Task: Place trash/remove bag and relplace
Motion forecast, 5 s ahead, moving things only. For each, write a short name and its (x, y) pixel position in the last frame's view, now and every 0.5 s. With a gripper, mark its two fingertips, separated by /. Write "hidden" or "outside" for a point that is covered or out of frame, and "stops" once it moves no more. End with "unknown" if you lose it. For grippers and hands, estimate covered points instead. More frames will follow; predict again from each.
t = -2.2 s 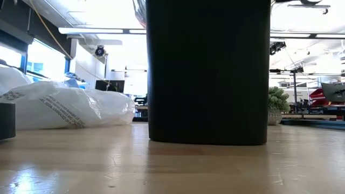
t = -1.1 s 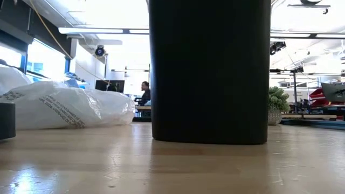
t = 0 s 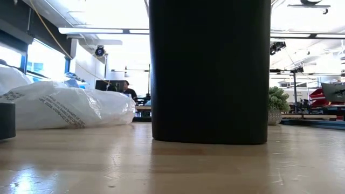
black trash bin: (210, 67) (211, 66) (216, 66) (225, 67) (226, 67) (244, 68) (273, 69) (281, 70) (285, 70) stops

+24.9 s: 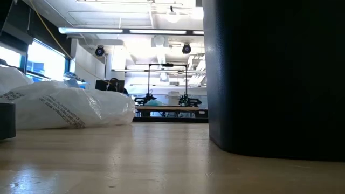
robot's right gripper: outside outside outside outside outside outside outside outside/(254, 11) (237, 9)/(239, 13) outside outside/(260, 6)

